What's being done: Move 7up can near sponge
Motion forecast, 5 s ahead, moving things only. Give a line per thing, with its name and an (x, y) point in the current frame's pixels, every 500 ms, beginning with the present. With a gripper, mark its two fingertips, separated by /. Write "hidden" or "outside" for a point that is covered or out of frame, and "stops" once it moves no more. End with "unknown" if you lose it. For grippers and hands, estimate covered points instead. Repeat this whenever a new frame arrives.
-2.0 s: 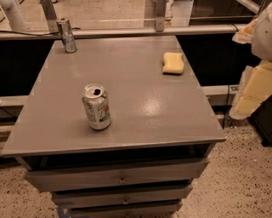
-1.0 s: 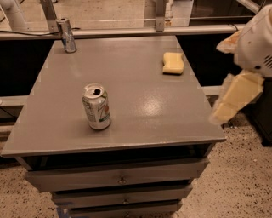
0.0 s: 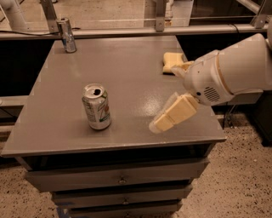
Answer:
7up can: (96, 106) (96, 106) (96, 106) (96, 106) (96, 106) (95, 108) (97, 107) (115, 97) (132, 86) (153, 79) (181, 70)
robot gripper: (153, 128)/(172, 69) (151, 128)/(171, 69) (138, 129)/(157, 72) (117, 131)/(138, 77) (97, 136)/(119, 85) (87, 128)/(102, 97) (89, 123)/(100, 100) (107, 113)/(118, 90) (124, 103)/(135, 81) (143, 94)/(156, 75) (169, 82)/(183, 67)

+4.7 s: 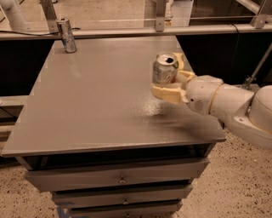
7up can: (164, 75) (189, 67) (201, 64) (202, 64) (196, 64) (193, 64) (193, 64) (193, 64) (190, 63) (184, 62) (178, 61)
yellow sponge: (173, 63) (173, 63) (173, 63) (173, 63) (173, 63) (173, 63) (173, 63) (173, 63) (171, 62) (168, 61) (165, 60)
robot gripper: (153, 89)/(167, 72) (177, 79)/(191, 65) (189, 74)/(203, 62) (190, 73)/(203, 62) (185, 74)/(197, 63) (181, 74)/(194, 63) (181, 74)/(194, 63) (182, 74)/(195, 63) (175, 75)/(191, 61) (164, 76)/(185, 58) (153, 77)/(178, 54)

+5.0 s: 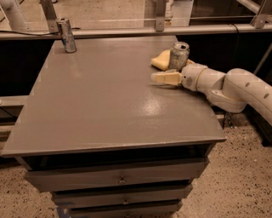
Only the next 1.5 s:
robot gripper: (153, 77)/(178, 54) (161, 72)/(190, 46) (170, 67)/(201, 37) (176, 63)/(209, 32)

